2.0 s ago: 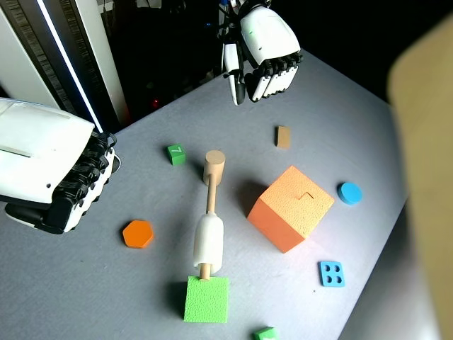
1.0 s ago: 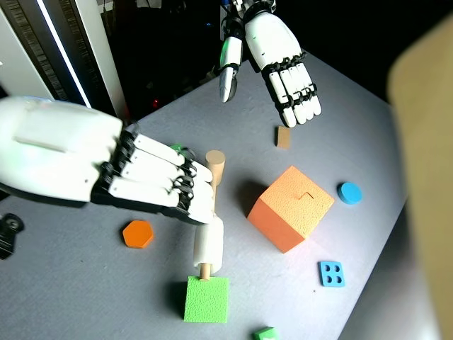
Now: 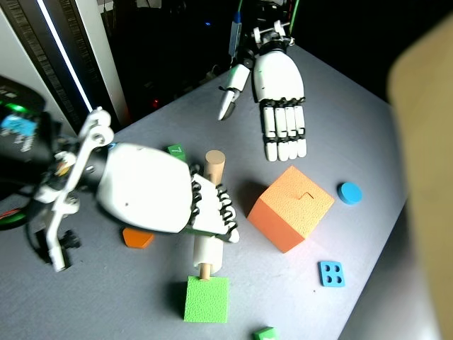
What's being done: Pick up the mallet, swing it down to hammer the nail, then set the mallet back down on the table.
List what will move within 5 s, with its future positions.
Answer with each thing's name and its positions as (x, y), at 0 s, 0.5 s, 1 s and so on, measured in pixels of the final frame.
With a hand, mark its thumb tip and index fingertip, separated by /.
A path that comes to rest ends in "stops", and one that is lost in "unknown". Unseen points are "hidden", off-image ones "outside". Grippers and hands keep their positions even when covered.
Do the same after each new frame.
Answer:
wooden mallet with white grip: (210, 217) (210, 217) (211, 217) (212, 217) (210, 217) (211, 217) (213, 217) (206, 216) (197, 216) (190, 212) (172, 207)
left robot hand: (173, 184)/(228, 203) (191, 190)/(242, 205) (195, 205)/(244, 217) (199, 221)/(246, 229) (199, 226)/(247, 231) (200, 227)/(244, 226) (203, 225)/(238, 222) (198, 223)/(227, 223) (192, 221)/(215, 224) (186, 216)/(207, 220) (167, 207)/(190, 212)
right robot hand: (221, 119)/(272, 160) (226, 125)/(279, 164) (226, 131)/(278, 171) (226, 137)/(277, 177) (226, 139)/(277, 179) (231, 141)/(282, 180) (232, 145)/(285, 183) (231, 146)/(284, 185) stops

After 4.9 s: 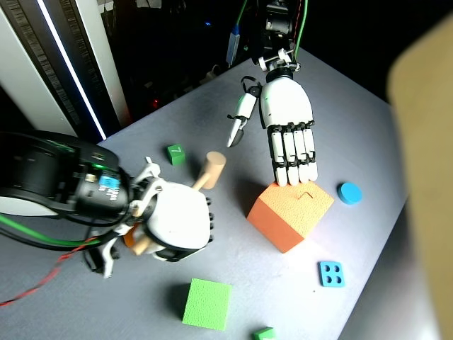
wooden mallet with white grip: (178, 205) (145, 211) (183, 203) (239, 187) (279, 179) (283, 183) (254, 214) (249, 218) (215, 216) (187, 208) (180, 197)
small thin nail: (306, 195) (306, 195) (306, 195) hidden hidden hidden hidden hidden (299, 203) stops
left robot hand: (173, 207)/(195, 211) (139, 208)/(167, 214) (179, 199)/(213, 204) (234, 182)/(268, 186) (275, 174)/(308, 178) (278, 180)/(308, 186) (245, 213)/(267, 224) (241, 217)/(266, 230) (208, 214)/(235, 223) (181, 206)/(207, 210) (176, 193)/(199, 195)

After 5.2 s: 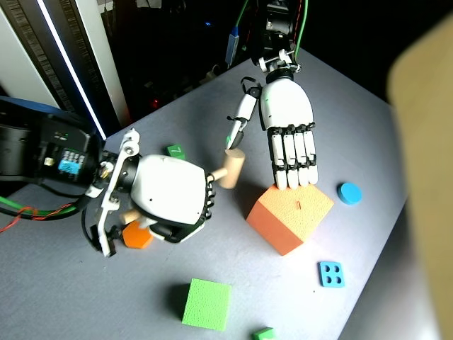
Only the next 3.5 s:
wooden mallet with white grip: (183, 192) (192, 186) (198, 190) (201, 200) (204, 204) stops
left robot hand: (178, 188)/(201, 191) (187, 182)/(209, 186) (194, 180)/(221, 187) (189, 178)/(229, 192) (179, 176)/(234, 195) (154, 171)/(223, 202) (120, 178)/(171, 208) (113, 184)/(137, 198)
right robot hand: (229, 149)/(282, 189) (237, 144)/(292, 185) (245, 133)/(304, 175) (244, 123)/(304, 168) (240, 119)/(298, 164) (236, 118)/(289, 163) (237, 120)/(274, 149) (244, 123)/(270, 127)

